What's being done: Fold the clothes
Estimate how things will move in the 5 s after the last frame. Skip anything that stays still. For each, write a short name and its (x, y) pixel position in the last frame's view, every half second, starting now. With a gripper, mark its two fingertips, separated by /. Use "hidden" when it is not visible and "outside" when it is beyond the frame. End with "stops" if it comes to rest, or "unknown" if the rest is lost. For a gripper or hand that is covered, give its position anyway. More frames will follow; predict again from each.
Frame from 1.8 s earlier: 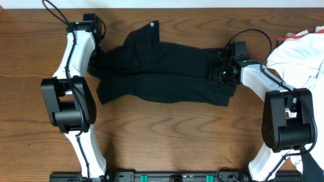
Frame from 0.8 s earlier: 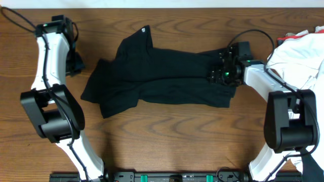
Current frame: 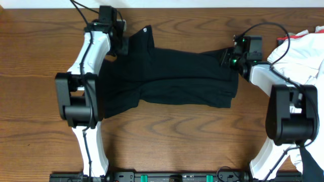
robot's left gripper: (119, 50)/(125, 50) (119, 56)/(125, 57) (101, 49)/(108, 49) (80, 23)/(95, 21) (73, 63)/(86, 61) (85, 92)/(95, 90) (95, 118)/(111, 114) (123, 109)/(137, 109) (129, 101)/(142, 103) (133, 103)/(135, 103) (113, 101)/(114, 101)
robot's right gripper: (219, 56)/(223, 58) (222, 57)/(225, 58) (224, 48)/(229, 49) (225, 39)/(241, 44) (231, 50)/(249, 55) (207, 82)/(225, 82) (199, 88)/(216, 88) (203, 86)/(219, 88) (204, 85)/(221, 87) (205, 85)/(222, 87) (210, 87)/(228, 89)

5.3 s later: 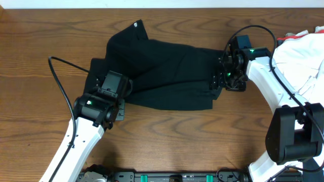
black T-shirt: (152, 74) (152, 74) (152, 74) (152, 74) (152, 74) (153, 75) (155, 81) (156, 85) (156, 85) (156, 83) (155, 82)
robot's left gripper: (105, 107)/(107, 107) (105, 107)/(107, 107) (105, 107)/(107, 107) (105, 107)/(107, 107) (105, 107)/(107, 107) (103, 111)/(105, 111) (98, 115)/(104, 115) (93, 108)/(108, 108) (114, 81)/(121, 82) (107, 84)/(112, 85) (97, 82)/(102, 82)
robot's right gripper: (211, 88)/(227, 89) (200, 100)/(211, 100) (200, 97)/(210, 98) (202, 96)/(206, 96) (203, 98)/(207, 99) (226, 99)/(226, 99) (240, 106)/(240, 106) (234, 94)/(246, 95) (216, 80)/(219, 81) (211, 75)/(212, 75) (221, 72)/(223, 73)

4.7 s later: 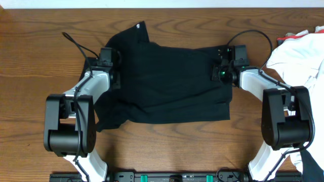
black T-shirt: (156, 82) (155, 81) (154, 81) (154, 80) (154, 75) (154, 71) (154, 71) (154, 70) (154, 64) stops
robot's left gripper: (102, 83)/(107, 83) (96, 84)/(102, 83) (107, 61)/(113, 61) (122, 68)/(125, 68) (123, 51)/(126, 51) (107, 35)/(117, 34) (104, 64)/(105, 64) (111, 77)/(111, 77) (111, 58)/(111, 58) (100, 59)/(114, 57) (85, 64)/(105, 62)
robot's right gripper: (213, 74)/(214, 74) (217, 72)/(222, 73) (213, 57)/(213, 57) (200, 67)/(200, 67) (196, 51)/(196, 51) (206, 46)/(215, 49) (210, 58)/(211, 58) (194, 79)/(195, 79) (193, 77)/(194, 77) (198, 77)/(200, 77) (213, 67)/(215, 67)

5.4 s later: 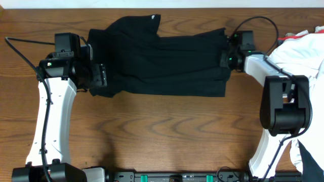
robot's left gripper: (84, 81)/(104, 78) (86, 87)/(106, 84) (111, 75)/(126, 75) (121, 77)/(126, 78) (116, 78)/(119, 78) (109, 89)/(121, 90) (87, 91)/(103, 88) (96, 85)/(107, 83) (95, 87)/(107, 85) (94, 83)/(100, 81) (94, 99)/(99, 97)
robot's right gripper: (224, 60)/(225, 60) (215, 64)/(225, 66) (216, 65)/(227, 67) (214, 67)/(225, 69) (217, 72)/(229, 74) (218, 73)/(231, 75) (218, 75)/(232, 77) stops

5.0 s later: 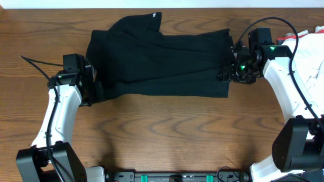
black T-shirt: (156, 61) (156, 61) (156, 61) (156, 61) (156, 62) (156, 62) (156, 63) (156, 67) (156, 70) stops
robot's left gripper: (94, 99)/(99, 97) (94, 103)/(100, 102) (94, 103)/(100, 102) (94, 103)/(100, 102) (94, 104)/(100, 103) (94, 104)/(100, 103) (95, 105)/(100, 104) (95, 113)/(96, 113) (89, 116)/(99, 113) (108, 102)/(121, 101) (119, 102)/(120, 102)
robot's right gripper: (218, 77)/(232, 79) (219, 82)/(229, 84) (221, 88)/(229, 90) (221, 86)/(221, 86) (218, 86)/(231, 87) (220, 83)/(225, 84) (222, 91)/(222, 91) (226, 103)/(226, 103) stops

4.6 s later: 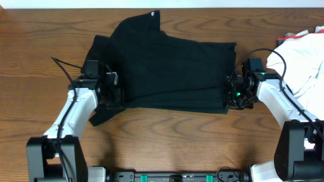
black T-shirt: (156, 70) (156, 70) (156, 71) (156, 72) (156, 72) (156, 72) (156, 72) (156, 74) (156, 75) (155, 79) (154, 83)
robot's left gripper: (112, 103)/(125, 102) (118, 104)/(119, 104) (111, 110)/(111, 110) (106, 104)/(115, 103) (111, 104)/(121, 103) (117, 104)/(122, 104) (115, 112)/(115, 112) (114, 114)/(114, 114) (113, 114)/(114, 114) (109, 117)/(110, 117) (104, 123)/(104, 123)
robot's right gripper: (225, 106)/(226, 106) (225, 105)/(225, 106) (228, 114)/(229, 114) (222, 106)/(236, 108) (218, 102)/(231, 104) (218, 102)/(231, 104) (221, 103)/(227, 104) (207, 111)/(216, 112) (210, 111)/(210, 111) (213, 105)/(213, 105) (216, 130)/(217, 130)

